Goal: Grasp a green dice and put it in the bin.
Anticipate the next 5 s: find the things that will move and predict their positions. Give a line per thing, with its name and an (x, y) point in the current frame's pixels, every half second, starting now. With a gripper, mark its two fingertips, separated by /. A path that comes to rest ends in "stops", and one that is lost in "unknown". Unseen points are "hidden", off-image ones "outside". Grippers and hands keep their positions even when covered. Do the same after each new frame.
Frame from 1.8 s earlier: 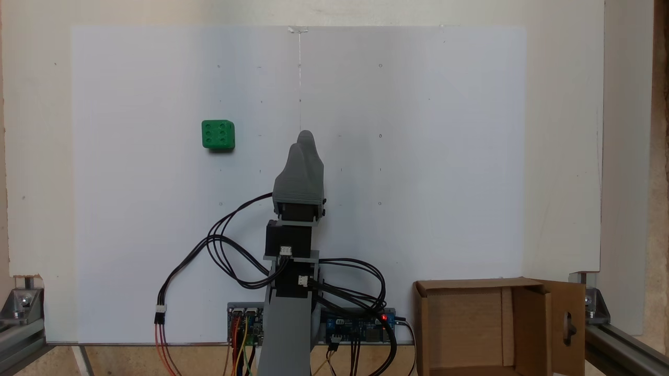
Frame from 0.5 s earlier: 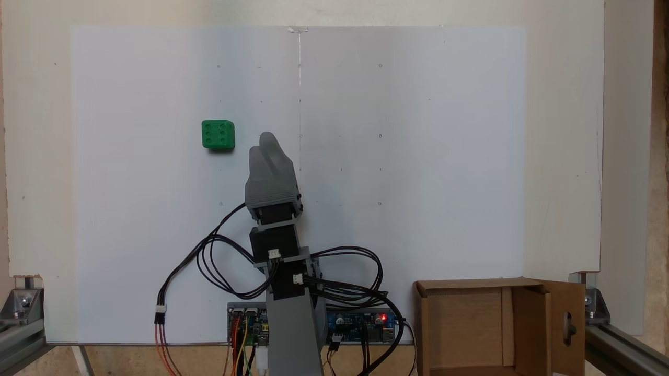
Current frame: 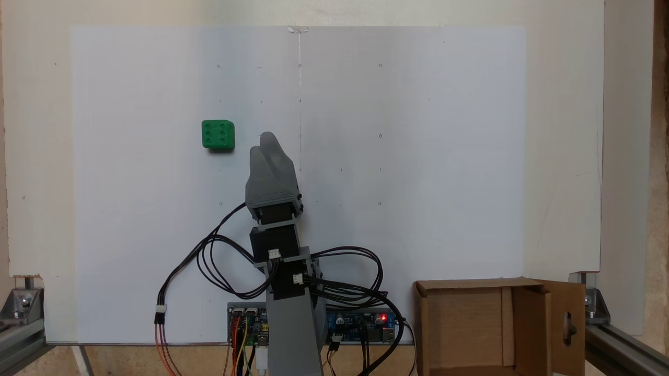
gripper: (256, 157)/(263, 147) (257, 139)/(264, 139) (268, 101)/(277, 128) (262, 121)/(265, 161) (244, 111)/(246, 158) (211, 82)/(207, 131) (211, 78)/(201, 126) (180, 85)/(179, 132) (198, 90)/(194, 134) (203, 89)/(198, 134) (207, 83)/(201, 126)

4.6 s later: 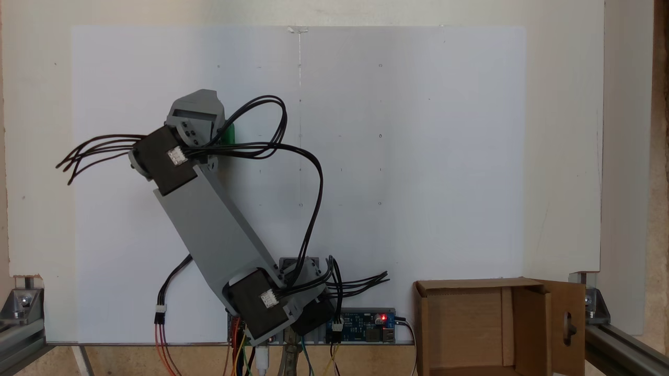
gripper: (204, 89)/(198, 134) (199, 72)/(194, 116) (207, 89)/(201, 132) (209, 94)/(203, 137) (214, 99)/(208, 140) (212, 101)/(206, 142) (214, 101)/(209, 140) (215, 100)/(210, 139) (223, 106)/(217, 144) (225, 113)/(219, 145) (224, 127)/(221, 145)

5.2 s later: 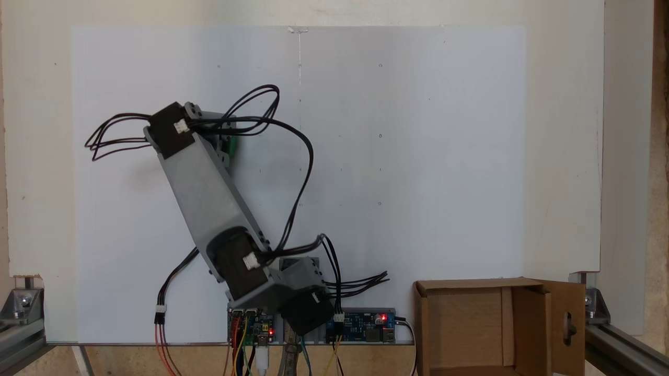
green dice: (221, 143) (307, 170) (394, 196) (474, 287) (494, 333) (486, 339) (480, 326) (477, 317) stops
gripper: (224, 125)/(220, 144) (249, 96)/(240, 117) (404, 125)/(385, 140) (508, 276)/(483, 282) (537, 357)/(512, 357) (518, 347)/(495, 349) (541, 344)/(495, 348) (566, 219)/(508, 234) (318, 69)/(306, 113) (288, 82)/(283, 111) (294, 77)/(288, 102)

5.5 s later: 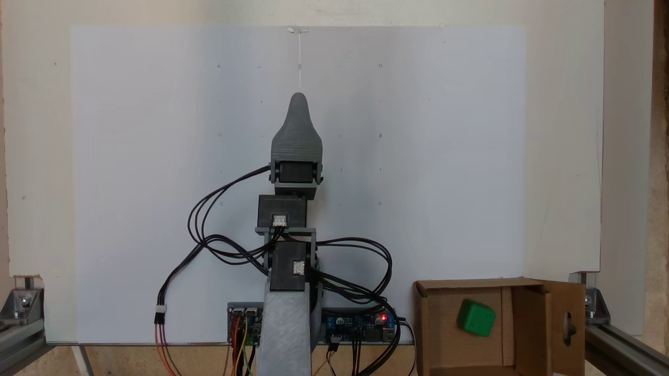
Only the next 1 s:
gripper: (297, 92)/(292, 108) (302, 129)/(297, 129) (311, 154)/(306, 145)

